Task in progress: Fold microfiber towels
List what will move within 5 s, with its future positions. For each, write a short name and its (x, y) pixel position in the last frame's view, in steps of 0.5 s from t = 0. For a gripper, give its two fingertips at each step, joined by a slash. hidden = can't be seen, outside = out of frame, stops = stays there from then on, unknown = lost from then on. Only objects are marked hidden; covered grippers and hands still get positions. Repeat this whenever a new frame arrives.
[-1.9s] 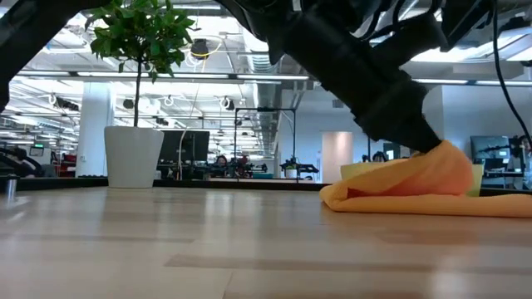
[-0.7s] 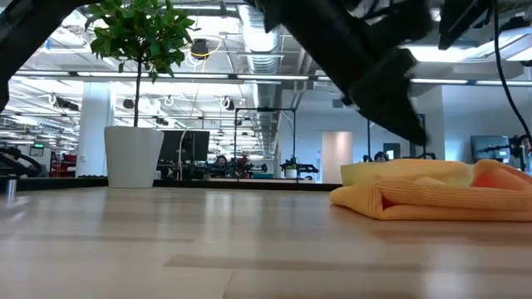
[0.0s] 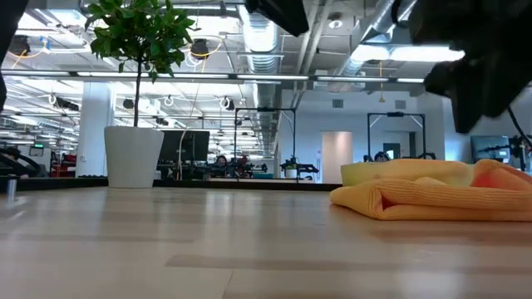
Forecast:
orange microfiber towel: (445, 195) (445, 196) (449, 196) (453, 197) (465, 198) stops
left gripper: (297, 36)/(308, 32) (290, 32)/(302, 27) (287, 35)/(298, 30) (284, 37)/(295, 32) (282, 39)/(293, 34) (282, 39)/(293, 34) (280, 40)/(291, 35) (278, 41)/(289, 36) (276, 43)/(287, 38) stops
right gripper: (459, 132)/(492, 116) (471, 185)/(502, 184) (501, 184)/(517, 184) (530, 183)/(530, 183) (530, 180)/(530, 180) (530, 159)/(530, 158) (500, 175)/(505, 174) (474, 185)/(481, 185) (468, 179)/(472, 179) (460, 186)/(465, 186) (453, 190)/(460, 189)

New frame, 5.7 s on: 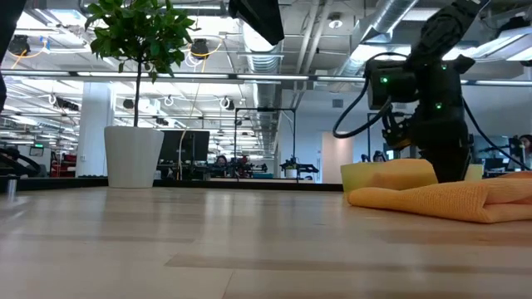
orange microfiber towel: (465, 199) (465, 199) (465, 199) (459, 197) (427, 182) (414, 152) (417, 153) (419, 158) (419, 161) stops
left gripper: (274, 45)/(283, 39) (274, 45)/(283, 39) (274, 45)/(283, 39) (274, 45)/(283, 39) (274, 45)/(283, 39) (274, 45)/(283, 39) (274, 47)/(283, 40) (245, 38)/(254, 33) (209, 27)/(216, 24) (174, 16)/(179, 14) (152, 17)/(155, 15)
right gripper: (444, 196)/(454, 194) (439, 191)/(444, 191) (441, 196)/(450, 194) (435, 192)/(440, 191) (416, 158)/(421, 158) (407, 132)/(410, 132) (403, 133)/(407, 133) outside outside outside outside

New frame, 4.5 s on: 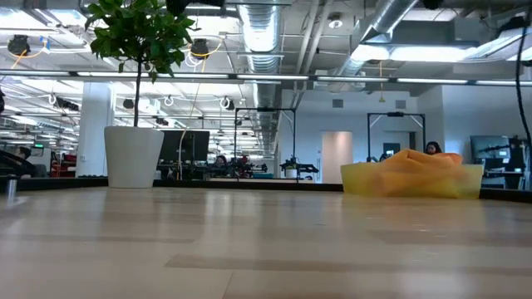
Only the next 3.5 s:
left gripper: (174, 16)/(179, 14) (152, 17)/(155, 15) (130, 19)/(131, 15) (139, 65)/(139, 61) (148, 81)/(148, 77) stops
right gripper: outside outside (439, 6)/(441, 2) (419, 45)/(420, 42) (417, 72)/(418, 69) (417, 76)/(418, 72) stops

